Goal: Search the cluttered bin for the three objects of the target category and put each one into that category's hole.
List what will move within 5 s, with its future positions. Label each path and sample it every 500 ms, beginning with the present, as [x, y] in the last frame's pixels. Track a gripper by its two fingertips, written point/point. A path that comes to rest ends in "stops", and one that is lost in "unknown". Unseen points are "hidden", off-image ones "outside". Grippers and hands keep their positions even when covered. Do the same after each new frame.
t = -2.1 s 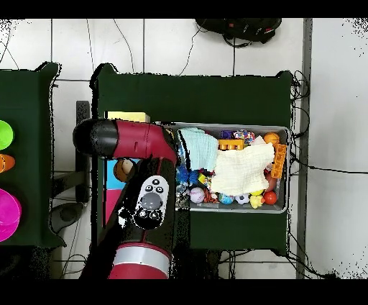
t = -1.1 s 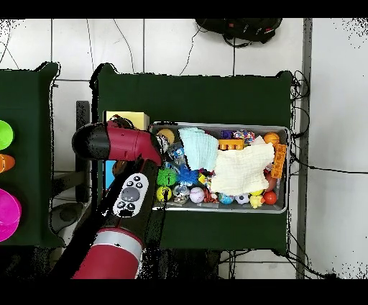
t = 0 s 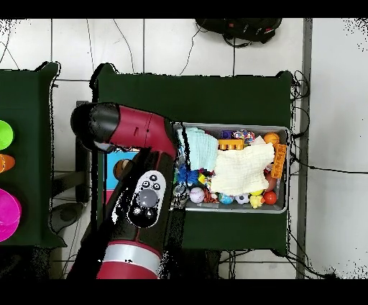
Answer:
gripper: [127, 140]/[127, 140] [121, 135]/[121, 135] [132, 127]/[132, 127] [172, 130]/[172, 130] [170, 154]/[170, 154] [161, 183]/[161, 183] [175, 186]/[175, 186] [165, 167]/[165, 167] [177, 147]/[177, 147] [199, 144]/[199, 144] [202, 136]/[202, 136]

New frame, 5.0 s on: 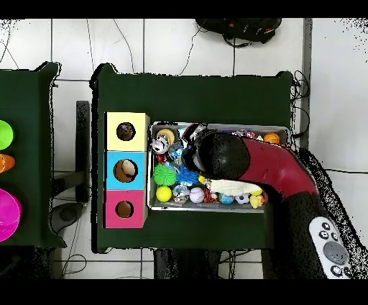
gripper: [202, 136]/[202, 136] [215, 112]/[218, 115] [227, 99]/[237, 107] [233, 95]/[243, 103] [230, 96]/[240, 104] [226, 103]/[236, 110] [233, 104]/[243, 111] [231, 109]/[240, 116] [220, 109]/[229, 115] [215, 109]/[223, 115] [218, 106]/[227, 112]

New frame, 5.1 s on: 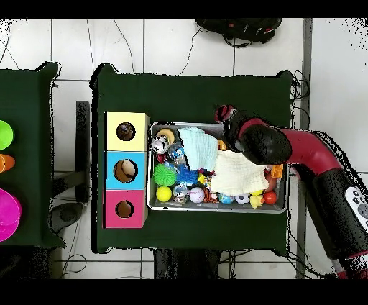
gripper: [221, 105]/[229, 111] [235, 103]/[246, 109] [233, 100]/[245, 104] [230, 104]/[242, 106] [232, 109]/[244, 111] [241, 114]/[253, 116] [239, 114]/[251, 116] [224, 117]/[235, 117] [220, 118]/[230, 119] [227, 119]/[238, 120] [239, 116]/[251, 117]

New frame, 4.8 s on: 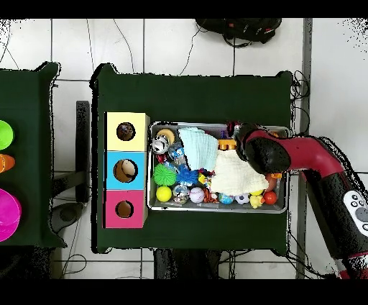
gripper: [236, 118]/[247, 118] [238, 115]/[249, 115] [223, 117]/[234, 117] [224, 122]/[235, 121] [241, 130]/[253, 130] [241, 133]/[253, 131] [198, 130]/[209, 125] [189, 138]/[200, 134] [229, 150]/[241, 150] [241, 155]/[252, 157] [228, 142]/[239, 144]

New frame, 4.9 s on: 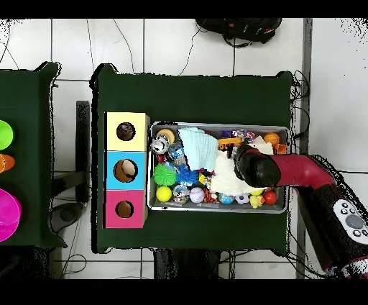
gripper: [233, 145]/[243, 147] [227, 143]/[238, 144] [228, 143]/[238, 145] [231, 136]/[241, 139] [233, 128]/[242, 131] [231, 126]/[241, 129] [234, 126]/[243, 129] [246, 132]/[256, 135] [247, 137]/[257, 140] [227, 137]/[237, 139] [222, 140]/[232, 141]

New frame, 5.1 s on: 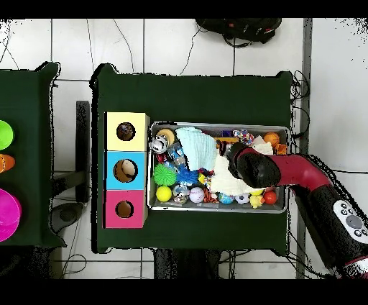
gripper: [222, 140]/[232, 142] [226, 142]/[236, 144] [237, 138]/[247, 140] [240, 131]/[252, 131] [241, 126]/[253, 126] [245, 131]/[256, 132] [239, 135]/[250, 136] [238, 133]/[248, 134] [239, 133]/[246, 134] [241, 134]/[243, 134] [242, 134]/[244, 135]

